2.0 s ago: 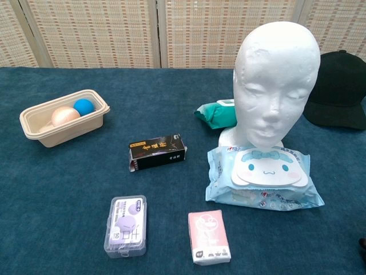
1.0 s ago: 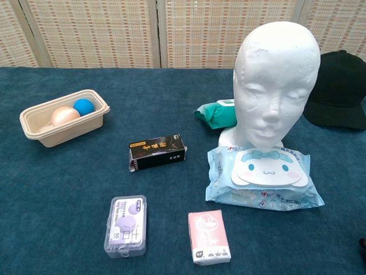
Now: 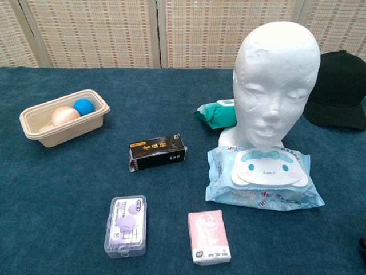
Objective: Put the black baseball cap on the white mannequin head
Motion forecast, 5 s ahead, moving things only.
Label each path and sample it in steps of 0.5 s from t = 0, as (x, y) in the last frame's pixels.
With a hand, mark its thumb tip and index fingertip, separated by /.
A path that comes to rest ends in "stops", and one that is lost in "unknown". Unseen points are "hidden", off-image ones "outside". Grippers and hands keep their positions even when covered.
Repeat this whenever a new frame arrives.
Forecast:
black baseball cap: (339, 89) (339, 89) (339, 89) (339, 89) (339, 89) (338, 88) (336, 80) (336, 72) (338, 67) (338, 59) (337, 55)
five-fingered robot hand: outside outside (349, 127)/(364, 113) (348, 129)/(363, 117) (345, 131)/(360, 118) (342, 128)/(356, 114) (339, 116)/(348, 103) (338, 102)/(347, 93) (341, 93)/(348, 88) (342, 66)/(350, 61) (341, 37)/(349, 32)

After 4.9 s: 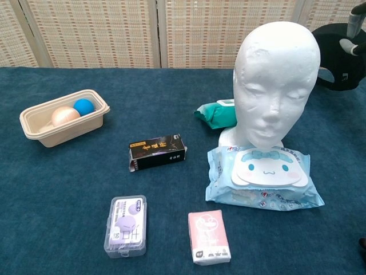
black baseball cap: (338, 56) (332, 51) (326, 42) (312, 31) (301, 22) (296, 17) (290, 22) (286, 30) (286, 41) (285, 57) (281, 62)
five-fingered robot hand: (341, 42)/(350, 37) (337, 18)/(347, 13) (339, 5)/(347, 4) outside outside outside (299, 0)/(312, 0) (303, 19)/(315, 8) (308, 50)/(320, 34) (309, 89)/(320, 76) (308, 115)/(318, 103)

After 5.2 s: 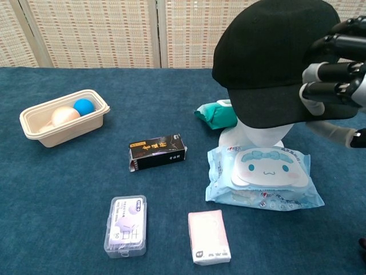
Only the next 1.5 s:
black baseball cap: (279, 63) (282, 69) stops
five-fingered robot hand: (308, 124)/(318, 112) (322, 122)/(314, 98) (349, 130)/(319, 75) outside

